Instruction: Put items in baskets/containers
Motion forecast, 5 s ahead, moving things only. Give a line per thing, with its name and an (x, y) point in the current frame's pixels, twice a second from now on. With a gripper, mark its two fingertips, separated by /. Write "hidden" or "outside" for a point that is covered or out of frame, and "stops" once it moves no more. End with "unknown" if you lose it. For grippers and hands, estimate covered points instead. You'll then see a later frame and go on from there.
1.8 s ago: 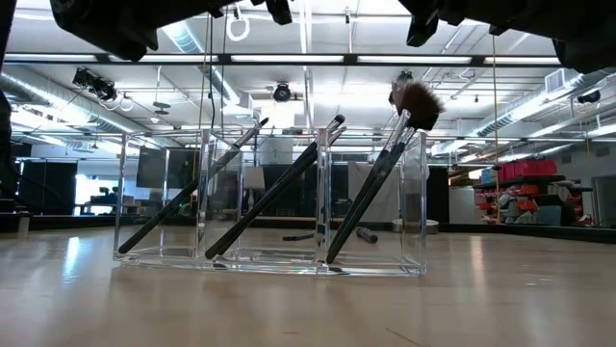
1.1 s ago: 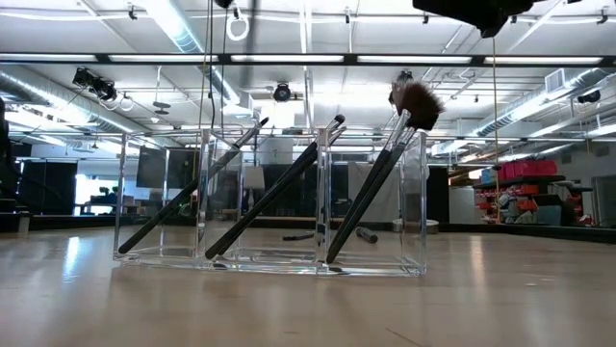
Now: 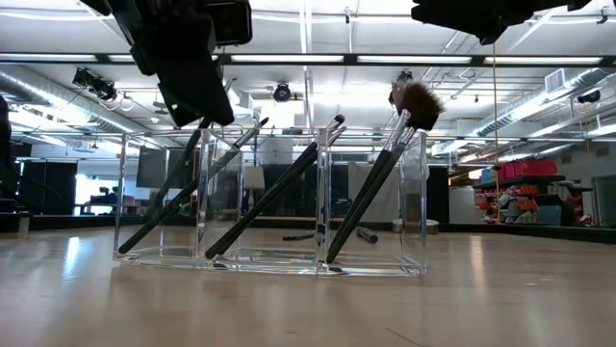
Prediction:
slim black makeup brush: (189, 150) (191, 183) stops
fine-tipped black makeup brush: (366, 234) (366, 234) (366, 234) (366, 234) (389, 237) (429, 241) (454, 244) (448, 242) (442, 242) (457, 243) hidden
robot's left gripper: (228, 119)/(227, 115) (234, 128)/(231, 106) (220, 123)/(222, 115) (211, 165)/(219, 164) (213, 162)/(220, 160) (213, 158)/(220, 156) (213, 157)/(221, 155) (213, 157)/(221, 155) (213, 157)/(221, 155) (213, 155)/(220, 154) (284, 118)/(289, 113)
robot's right gripper: outside/(414, 14) (415, 6)/(415, 20) (415, 153)/(428, 161) (391, 226)/(411, 228) (410, 246)/(419, 242) (438, 249)/(449, 246) (450, 253)/(452, 249) (440, 248)/(442, 243) (416, 257)/(417, 253) (428, 255)/(428, 255) (393, 146)/(393, 146)

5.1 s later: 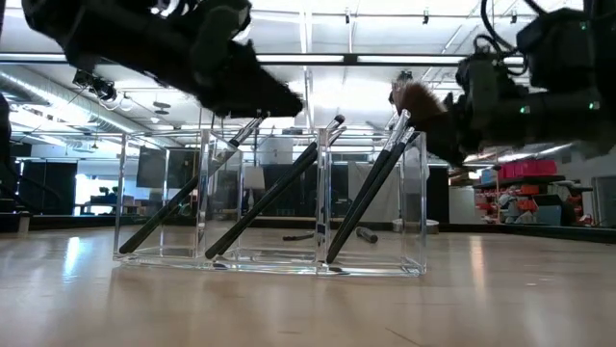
fine-tipped black makeup brush: hidden hidden hidden hidden hidden hidden (323, 30) (295, 96) (282, 114) (278, 141) (277, 191)
robot's left gripper: (296, 112)/(302, 106) (339, 21)/(340, 3) outside outside outside (382, 4)/(383, 3) (313, 45)/(313, 43) (287, 115)/(287, 112) (275, 134)/(276, 129) (276, 138)/(278, 127) (291, 88)/(295, 50)
robot's right gripper: (390, 130)/(390, 130) outside outside outside outside outside outside outside stops

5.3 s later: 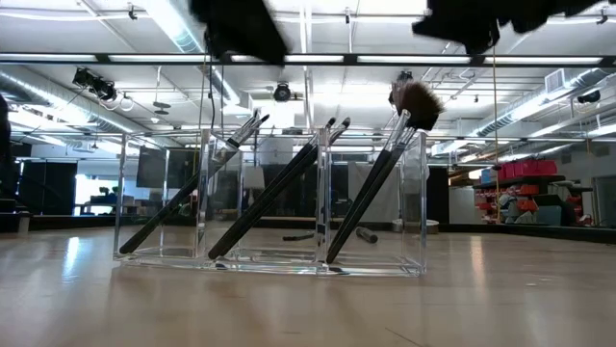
thick round powder brush: (366, 235) (366, 235) (366, 235) (375, 235) (402, 233) hidden hidden hidden hidden (291, 4) (276, 89)
black eyeshadow brush: (306, 236) (306, 236) (306, 236) (306, 236) (350, 238) stops
robot's left gripper: (286, 64)/(290, 51) (232, 182)/(238, 184) (218, 201)/(225, 203) (220, 188)/(228, 190) (226, 183)/(235, 184) (295, 86)/(300, 80) (338, 3)/outside outside outside outside (303, 40)/(298, 30)
robot's right gripper: (426, 10)/(413, 31) (407, 151)/(419, 161) (358, 210)/(379, 215) (374, 247)/(386, 245) (394, 234)/(396, 234) (372, 72)/(372, 76) outside outside outside/(378, 11) outside/(416, 21) outside/(420, 25)

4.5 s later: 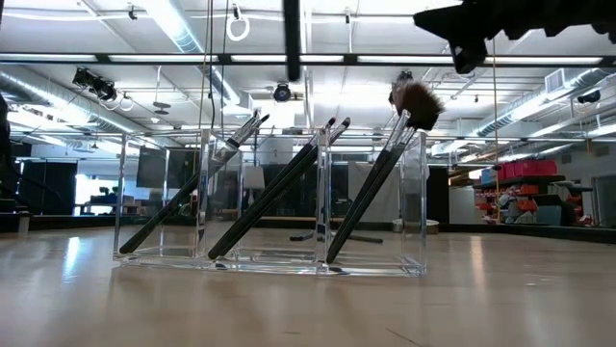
thick round powder brush: (291, 4) (276, 89) (268, 139) (275, 161) (280, 171) stops
black eyeshadow brush: (350, 238) (350, 238) (350, 238) (350, 238) (350, 238) (350, 238) (350, 238) (352, 238) (355, 238) (361, 203) (373, 114)
thin black makeup brush: (302, 237) (302, 237) (302, 237) (302, 237) (302, 237) (302, 237) (302, 237) (302, 237) (302, 237) (293, 237) (269, 238)
robot's left gripper: outside (303, 40)/(298, 30) (298, 95)/(293, 87) (306, 118)/(300, 108) (311, 102)/(299, 73) (251, 64)/(239, 48) (245, 143)/(243, 139) (242, 171)/(245, 162) (237, 144)/(240, 133) (237, 138)/(239, 127) (248, 116)/(243, 103)
robot's right gripper: outside/(416, 21) outside/(420, 25) (437, 1)/(421, 27) (437, 5)/(421, 30) (437, 7)/(421, 32) (422, 48)/(413, 66) (399, 144)/(407, 150) (378, 202)/(388, 204) (342, 233)/(353, 230) (366, 250)/(366, 249) (395, 209)/(396, 209)

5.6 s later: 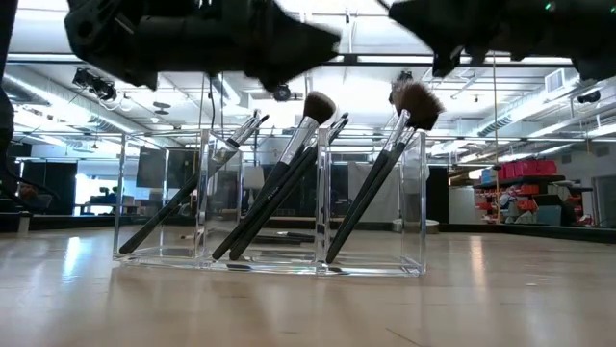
slim black makeup brush: (191, 183) (191, 183) (191, 183) (191, 183) (191, 183) (182, 183) (172, 183) stops
fine-tipped black makeup brush: (280, 189) (280, 189) (280, 189) (280, 189) (280, 189) (271, 189) (259, 188) stops
thick round powder brush: (281, 175) (281, 175) (281, 175) (281, 175) (281, 175) (271, 176) (257, 176) (252, 176) stops
black eyeshadow brush: (387, 8) hidden hidden (228, 2) (200, 102) (190, 144) (185, 166) (183, 174) stops
thin black makeup brush: (241, 239) (236, 241) (232, 243) (231, 243) (231, 243) (228, 243) (225, 243) (223, 243) (223, 243) (223, 243) (214, 240)
clear acrylic organizer: (270, 201) (270, 201) (270, 201) (270, 201) (270, 201) (260, 201) (248, 201) (243, 200) stops
robot's left gripper: (336, 52)/(338, 38) outside outside outside (231, 55)/(231, 51) (232, 127)/(231, 120) (247, 86)/(241, 51) (177, 82)/(167, 74) (162, 194)/(146, 197) (172, 200)/(155, 202) (185, 238)/(169, 243)
robot's right gripper: (391, 16)/(391, 17) outside (398, 4)/(396, 7) (413, 14)/(405, 31) (414, 24)/(406, 40) (414, 27)/(406, 43) (415, 30)/(407, 46) (416, 38)/(408, 53) (415, 38)/(407, 53) (406, 39)/(401, 53) (406, 40)/(401, 54)

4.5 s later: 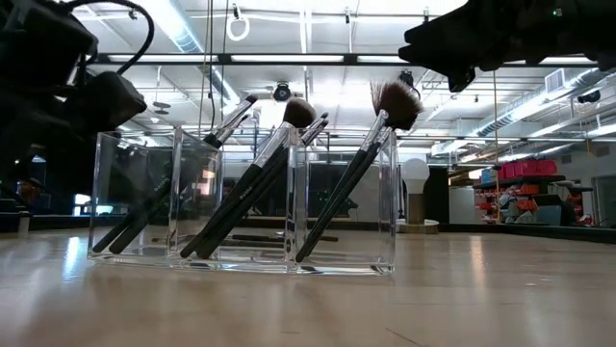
thin black makeup brush: (223, 243) (214, 240) (205, 237) (206, 225) (251, 177) (295, 129) (329, 98) (355, 79) (404, 27) (385, 8) (387, 4)
robot's left gripper: (172, 200)/(155, 202) (185, 238)/(169, 243) (178, 262)/(173, 263) (216, 210)/(215, 210) (265, 123)/(265, 123) (288, 101)/(288, 100) (290, 101)/(291, 99) (300, 72)/(300, 63) (315, 46)/(316, 34) outside outside
robot's right gripper: (406, 39)/(401, 53) (406, 40)/(401, 54) (406, 41)/(401, 56) (406, 44)/(401, 58) (387, 54)/(385, 64) (324, 104)/(328, 96) (319, 118)/(320, 115) (331, 134)/(331, 134) (393, 40)/(393, 41) (379, 10)/(379, 11) (376, 18)/(375, 19)

